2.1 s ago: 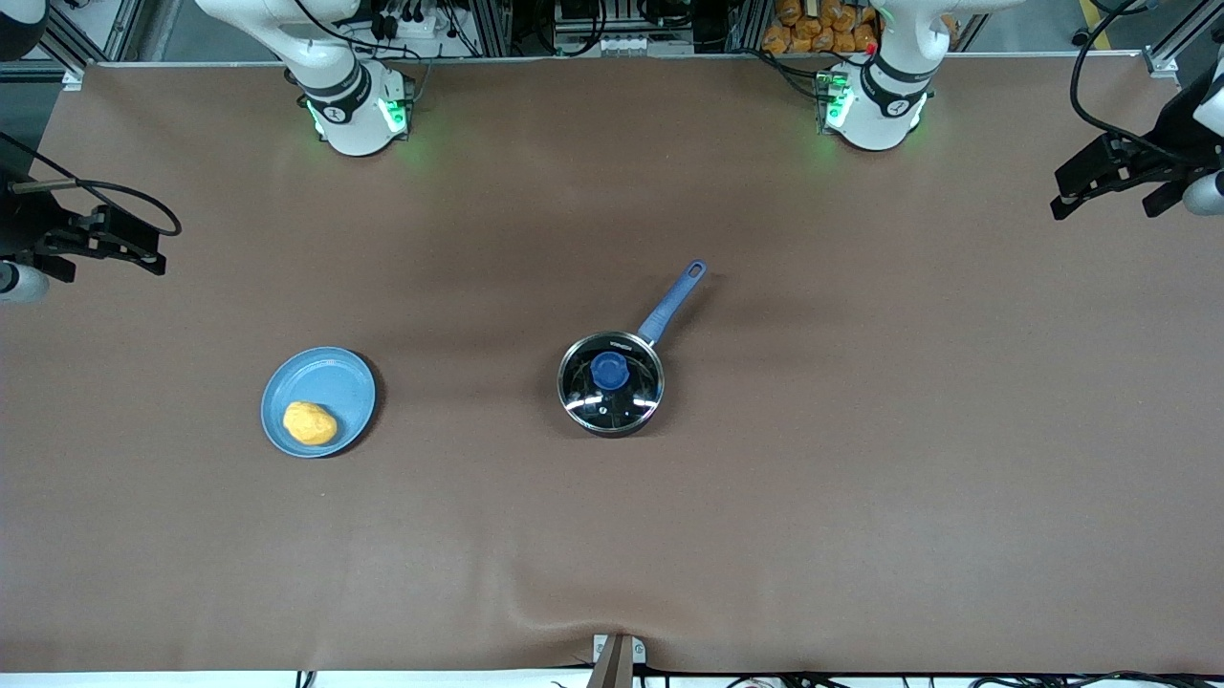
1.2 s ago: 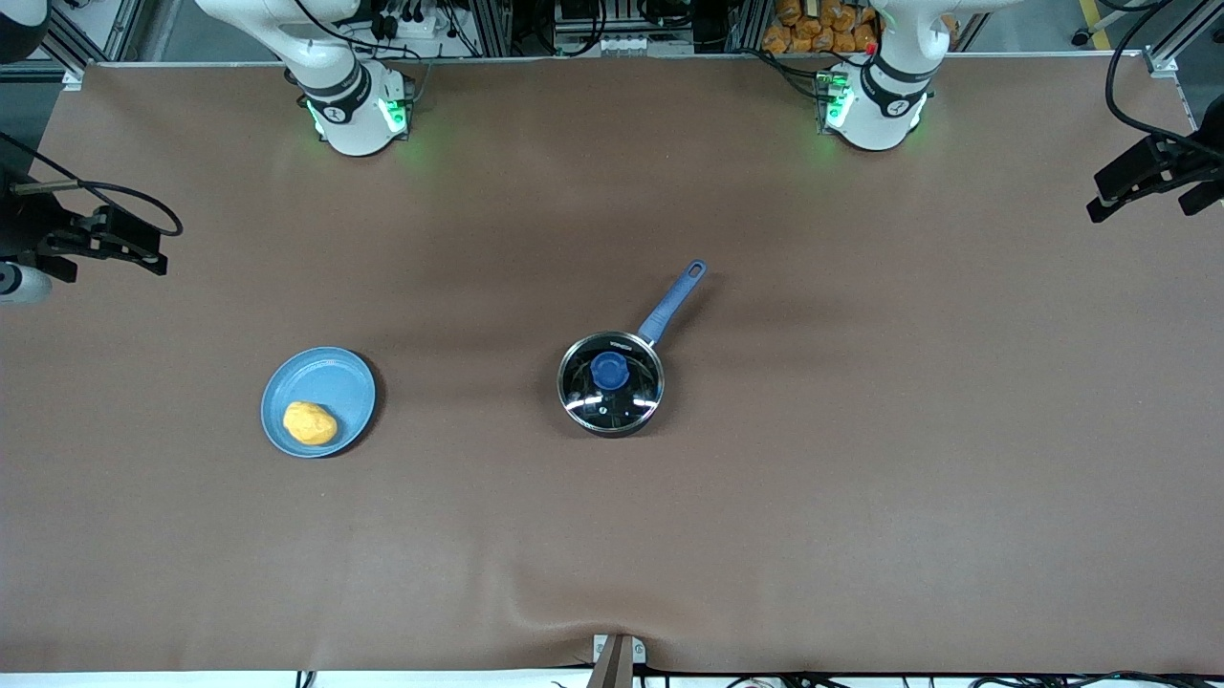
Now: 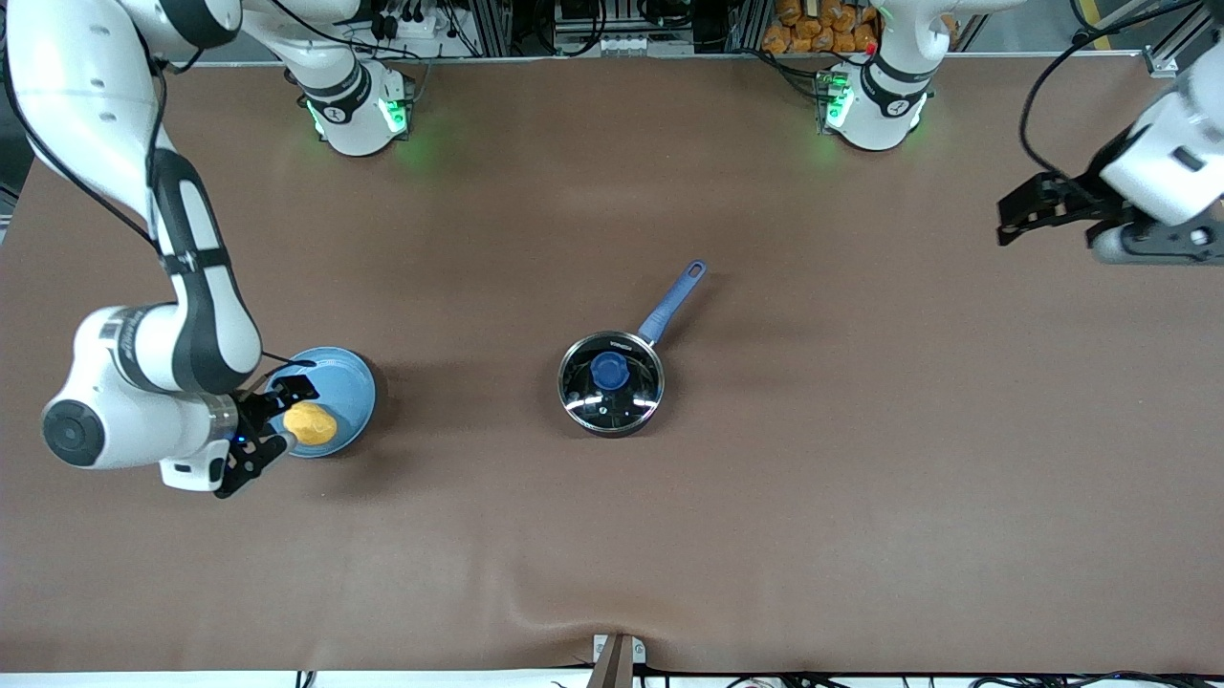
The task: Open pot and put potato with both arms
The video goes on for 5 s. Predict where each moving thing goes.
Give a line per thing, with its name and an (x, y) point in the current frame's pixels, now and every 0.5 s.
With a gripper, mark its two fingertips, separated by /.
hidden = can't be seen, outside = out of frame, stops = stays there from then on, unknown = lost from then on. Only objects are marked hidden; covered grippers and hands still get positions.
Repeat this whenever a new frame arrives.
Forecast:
yellow potato: (310, 422) (312, 426) (312, 428) (311, 429) (310, 432) (306, 435) (330, 434) (366, 429) (397, 423) (421, 420) (452, 418)
robot's left gripper: (999, 240)/(1081, 242) (867, 279)/(943, 292) (721, 336)/(789, 346) (655, 363)/(716, 374) (613, 367)/(671, 376) (584, 378)/(640, 384) (580, 377)/(635, 378) (583, 378)/(635, 377) (586, 379)/(636, 378) stops
robot's right gripper: (273, 428)/(312, 394) (283, 442)/(320, 407) (287, 444)/(322, 409) (286, 441)/(319, 406) (294, 435)/(316, 413) (292, 439)/(315, 417) (309, 435)/(335, 415) (357, 425)/(385, 407) (380, 420)/(408, 402) (402, 419)/(431, 401) (435, 411)/(466, 398)

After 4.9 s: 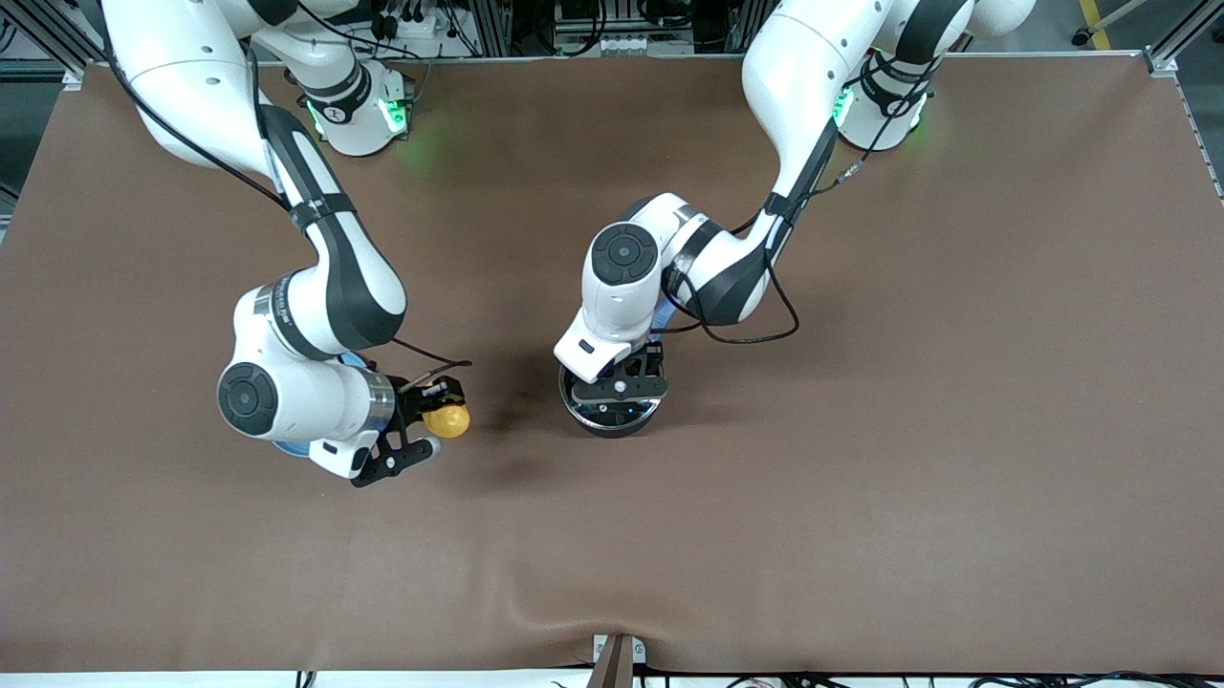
yellow potato: (446, 419) (468, 416) (504, 405) (568, 382) (599, 381) (615, 383) (620, 384) (620, 386) stops
glass lid with blue knob: (612, 380) (617, 384) (671, 399) (787, 427) (860, 431) (892, 421) (894, 407) (898, 396) stops
robot's left gripper: (592, 379)/(627, 377) (593, 377)/(628, 375) (653, 392)/(693, 390) (788, 435)/(830, 430) (863, 443)/(901, 440) (882, 425)/(916, 424) (884, 410)/(917, 408) (891, 395)/(923, 393) (893, 391)/(940, 387) (926, 396)/(983, 391) (984, 348)/(1055, 342)
robot's right gripper: (428, 413)/(458, 399) (453, 407)/(485, 398) (478, 396)/(512, 389) (561, 366)/(596, 359) (589, 369)/(623, 364) (596, 377)/(628, 372) (602, 373)/(634, 368) (600, 378)/(632, 373) (597, 381)/(630, 376) (590, 381)/(637, 375) (590, 386)/(640, 380)

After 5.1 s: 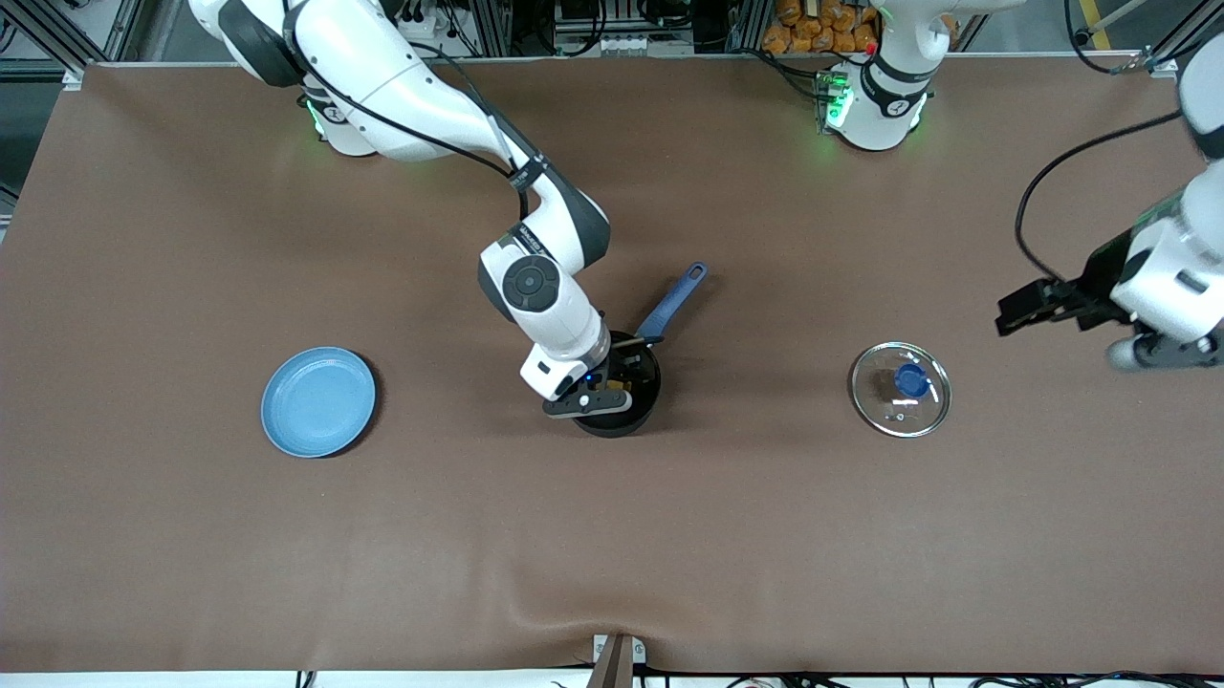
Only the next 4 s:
robot's left gripper: (1003, 329)/(1077, 323) (1033, 280)/(1113, 273) (1030, 265)/(1110, 258) (1026, 254)/(1107, 249) (1030, 241)/(1110, 235) (1046, 224)/(1127, 217) (1036, 229)/(1117, 223) (1032, 234)/(1114, 228) unknown
robot's right gripper: (590, 393)/(640, 386) (537, 408)/(592, 400) (356, 391)/(418, 383) (198, 351)/(265, 345) (97, 285)/(172, 282) (90, 273)/(167, 270) stops

